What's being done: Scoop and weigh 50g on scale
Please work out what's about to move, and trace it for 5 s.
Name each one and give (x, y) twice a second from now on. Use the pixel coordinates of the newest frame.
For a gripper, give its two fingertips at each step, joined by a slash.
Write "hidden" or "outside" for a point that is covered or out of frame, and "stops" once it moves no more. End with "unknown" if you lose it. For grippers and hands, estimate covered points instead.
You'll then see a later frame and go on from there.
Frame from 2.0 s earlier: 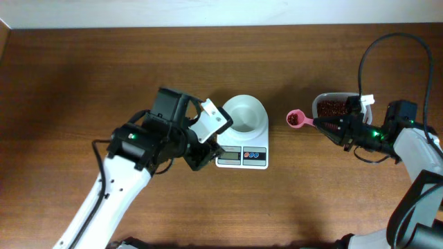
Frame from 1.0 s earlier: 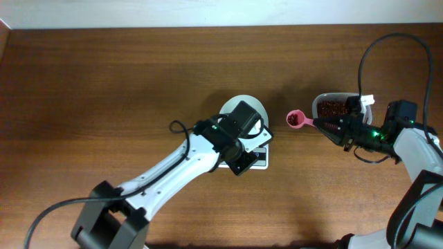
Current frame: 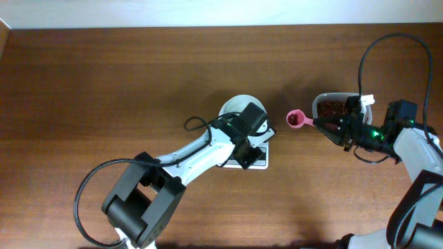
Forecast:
robot's left gripper: (249, 153)/(249, 153) (250, 153)/(250, 153) (245, 159)/(245, 159) (230, 135)/(254, 163) (201, 139)/(224, 169) (190, 136)/(214, 165) (187, 141)/(209, 172) (182, 137)/(203, 169) (182, 138)/(203, 169) (184, 138)/(205, 169) (184, 141)/(205, 172)

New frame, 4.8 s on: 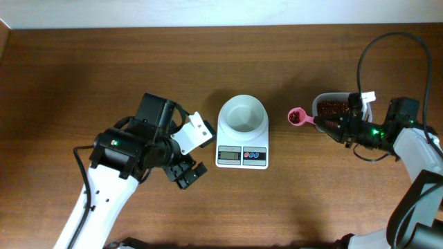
pink scoop: (302, 118) (302, 119) (302, 120) (294, 117) (271, 110) (255, 103) (253, 105) (249, 107) (249, 105) stops
robot's right gripper: (315, 120)/(315, 120) (315, 120)/(315, 120) (314, 122)/(314, 122) (314, 121)/(314, 122) (279, 111)/(279, 111) (263, 106)/(263, 106) (261, 107)/(261, 107) (259, 109)/(259, 109) (260, 105)/(260, 105) stops

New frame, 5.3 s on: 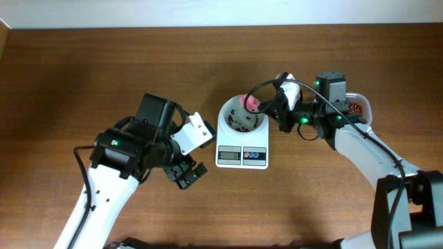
pink scoop: (252, 104) (307, 86) hidden (336, 118) (332, 119) (337, 121) (346, 120) (360, 115) (336, 110) (297, 105) (270, 104)
robot's right gripper: (260, 107)/(260, 107) (298, 89)/(298, 89) (361, 114)/(362, 114) (344, 123)/(344, 123) (330, 124)/(331, 124) (341, 127)/(341, 127) (354, 121)/(354, 121) (373, 119)/(373, 119) (361, 114)/(361, 114) (309, 106)/(309, 106) (269, 109)/(269, 109)

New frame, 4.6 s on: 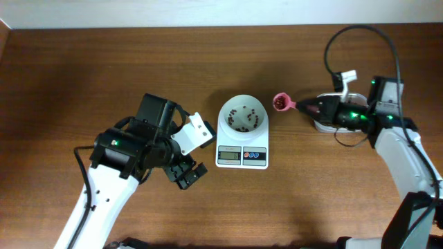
pink scoop: (287, 103) (265, 105) (253, 105) (254, 104) (283, 97) (333, 91) hidden hidden (341, 103) (338, 113) (344, 113)
robot's right gripper: (297, 105)/(297, 105) (264, 111)/(264, 111) (261, 109)/(261, 109) (260, 109)/(260, 109) (263, 98)/(263, 98) (336, 100)/(336, 100) (356, 111)/(357, 111) (354, 111)/(354, 111) (341, 108)/(341, 108) (339, 118)/(339, 118) (348, 119)/(348, 119)

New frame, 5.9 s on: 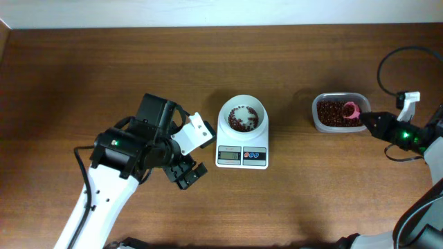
pink scoop: (354, 112) (349, 113) (289, 107) (251, 107) (251, 107) (251, 108) (249, 106) (249, 102) (264, 95) (313, 103) (387, 123)
robot's right gripper: (362, 116)/(362, 116) (358, 116)/(358, 116) (298, 109)/(298, 109) (260, 108)/(260, 108) (260, 108)/(260, 108) (262, 110)/(262, 110) (260, 109)/(260, 109) (255, 110)/(255, 110) (261, 103)/(261, 103) (314, 119)/(315, 119) (394, 136)/(394, 137)

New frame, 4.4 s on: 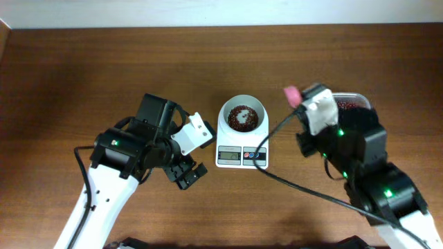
pink scoop: (294, 98) (390, 122) (374, 123) (359, 124) hidden (345, 118) (343, 118) (341, 119) (339, 120) (334, 120) (331, 121)
robot's right gripper: (297, 110)/(297, 110) (385, 132)/(385, 132) (370, 137)/(370, 137) (362, 128)/(362, 129) (354, 117)/(354, 117) (349, 125)/(349, 125) (364, 116)/(364, 116) (359, 121)/(359, 121) (340, 122)/(340, 122) (343, 123)/(343, 123) (337, 123)/(337, 123)

